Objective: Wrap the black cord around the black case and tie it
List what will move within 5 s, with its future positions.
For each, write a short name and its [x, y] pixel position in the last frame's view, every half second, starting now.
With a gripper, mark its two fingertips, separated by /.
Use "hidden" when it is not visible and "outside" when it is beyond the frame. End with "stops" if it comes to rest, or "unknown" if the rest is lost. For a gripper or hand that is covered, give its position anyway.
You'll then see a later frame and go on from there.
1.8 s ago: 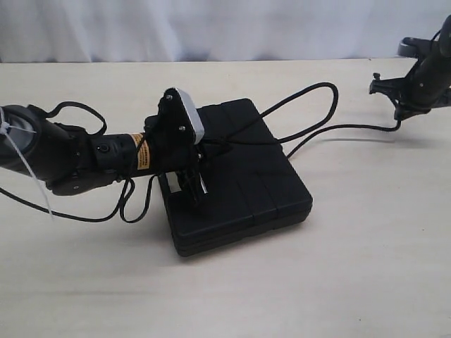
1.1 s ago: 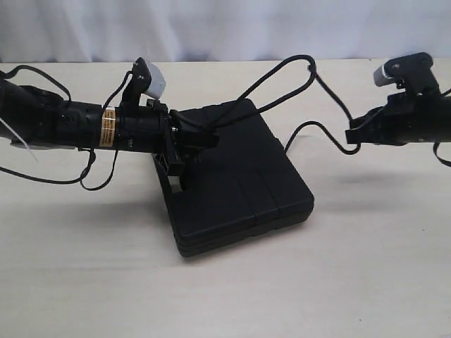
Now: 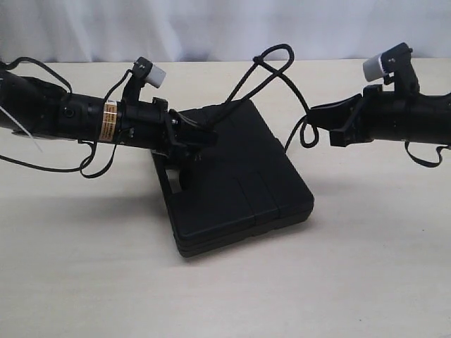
black cord: [254, 98] [257, 114] [253, 115] [249, 116] [249, 116] [250, 118] [251, 122] [249, 126] [249, 129] [255, 125] [256, 125]
robot's left gripper: [216, 139]/[218, 141] [220, 154]/[222, 158] [217, 127]/[230, 149] [236, 48]/[260, 67] [250, 59]/[255, 62] [255, 54]/[255, 54] [258, 35]/[258, 35] [269, 45]/[269, 45] [245, 34]/[259, 46] [168, 76]/[190, 79] outside
robot's right gripper: [308, 118]/[309, 117] [276, 117]/[277, 116] [276, 117]/[278, 116] [276, 117]/[278, 115] [276, 117]/[278, 115] [275, 119]/[293, 109] [306, 86]/[336, 65] [284, 99]/[303, 81] [293, 81]/[295, 80] [311, 79]/[313, 78] [311, 78]/[313, 77]

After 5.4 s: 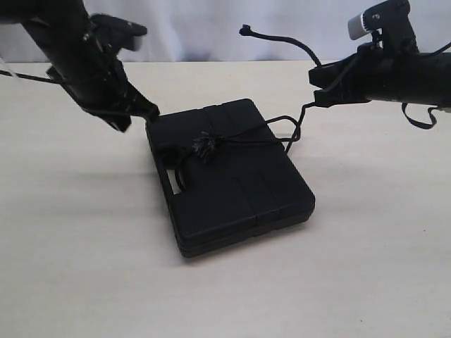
black plastic case: [230, 176] [230, 176] [215, 173] [177, 162] [154, 155] [162, 162] [172, 162] [174, 160] stops
black cord: [256, 125] [256, 125] [258, 125] [252, 131] [242, 141] [248, 150] [256, 154] [263, 155] stops
robot's left gripper: [127, 131]/[128, 131] [136, 169]/[168, 171] [158, 174]/[176, 173] [87, 124]/[99, 121] [89, 141]/[100, 139] [110, 148]/[119, 146] [121, 141]/[133, 140] [119, 100]/[140, 97] [113, 62]/[114, 62] [80, 99]/[80, 99] [71, 118]/[72, 118]
robot's right gripper: [311, 78]/[313, 77] [310, 78]/[312, 77] [310, 78]/[312, 77] [395, 55]/[398, 55] [436, 105]/[439, 106] [440, 118]/[443, 119] [449, 119]/outside [434, 98]/outside outside outside outside

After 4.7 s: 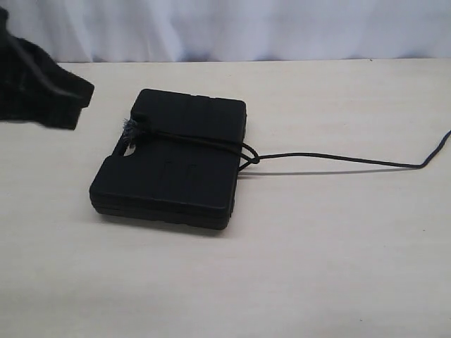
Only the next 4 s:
robot's left gripper: [82, 92]/[82, 92] [74, 142]/[74, 142] [45, 231]/[45, 232] outside stops

